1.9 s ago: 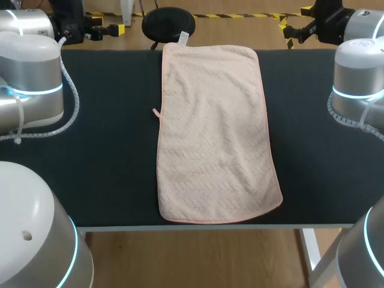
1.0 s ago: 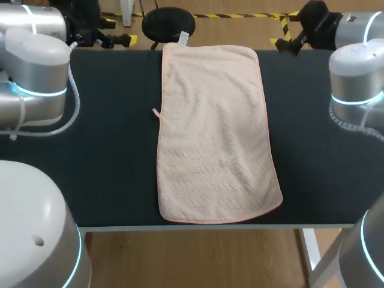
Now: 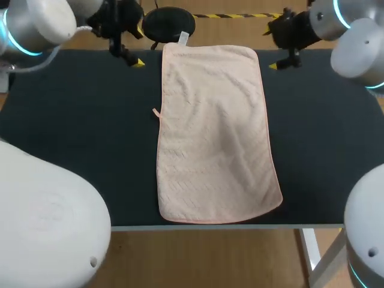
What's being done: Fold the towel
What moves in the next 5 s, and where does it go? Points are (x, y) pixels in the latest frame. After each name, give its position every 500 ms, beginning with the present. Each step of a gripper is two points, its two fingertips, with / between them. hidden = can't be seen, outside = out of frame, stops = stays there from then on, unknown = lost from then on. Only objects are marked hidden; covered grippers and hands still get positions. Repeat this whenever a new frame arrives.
robot's left gripper: (143, 40)/(143, 64) (158, 71)/(148, 91) (163, 70)/(158, 92) (160, 74)/(161, 96) (164, 73)/(164, 96) (167, 81)/(168, 102) (171, 90)/(171, 109) (173, 99)/(173, 117) (174, 102)/(174, 116) (174, 107)/(174, 108) (173, 100)/(173, 100)
robot's right gripper: (269, 67)/(263, 39) (270, 90)/(255, 68) (271, 95)/(259, 74) (270, 99)/(264, 76) (269, 98)/(261, 76) (264, 104)/(262, 84) (258, 112)/(258, 93) (258, 116)/(257, 99) (258, 118)/(257, 103) (257, 111)/(257, 109) (259, 106)/(259, 106)

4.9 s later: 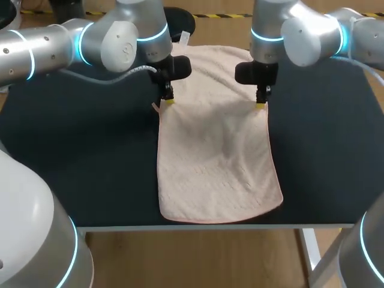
pink towel: (215, 136) (216, 125) (209, 75) (204, 37) (204, 36) (207, 63) (203, 87) (206, 101) stops
robot's left gripper: (173, 102)/(173, 102) (170, 77)/(170, 77) (161, 12)/(161, 12) outside outside (156, 30)/(156, 30) (148, 61)/(148, 61) (157, 76)/(157, 76) (158, 80)/(158, 80) (159, 69)/(162, 79) (133, 67)/(137, 85)
robot's right gripper: (259, 109)/(259, 108) (262, 83)/(262, 82) (264, 26)/(264, 26) outside outside (266, 29)/(266, 29) (262, 65)/(262, 65) (256, 80)/(256, 80) (250, 84)/(250, 83) (252, 86)/(254, 75) (257, 93)/(260, 74)

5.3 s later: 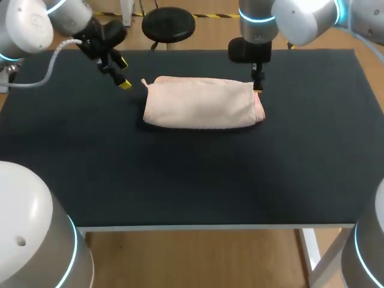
robot's right gripper: (258, 93)/(259, 72) (257, 93)/(258, 72) (262, 79)/(269, 65) (259, 79)/(269, 73) (260, 89)/(268, 93) (260, 88)/(266, 100) (257, 89)/(264, 100) (254, 90)/(262, 102) (251, 93)/(258, 105) (243, 93)/(250, 106) (240, 94)/(248, 104)

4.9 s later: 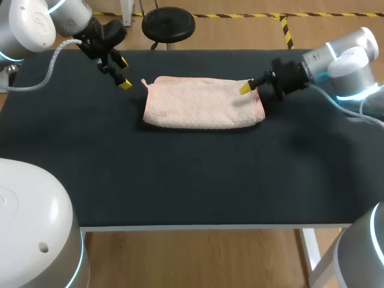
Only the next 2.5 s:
pink towel: (204, 103) (198, 101) (193, 99) (179, 98) (172, 99) (170, 103)
robot's right gripper: (239, 94)/(247, 106) (241, 88)/(243, 91) (220, 74)/(220, 75) (182, 74)/(182, 75) (156, 81)/(156, 82) (145, 66)/(148, 78)

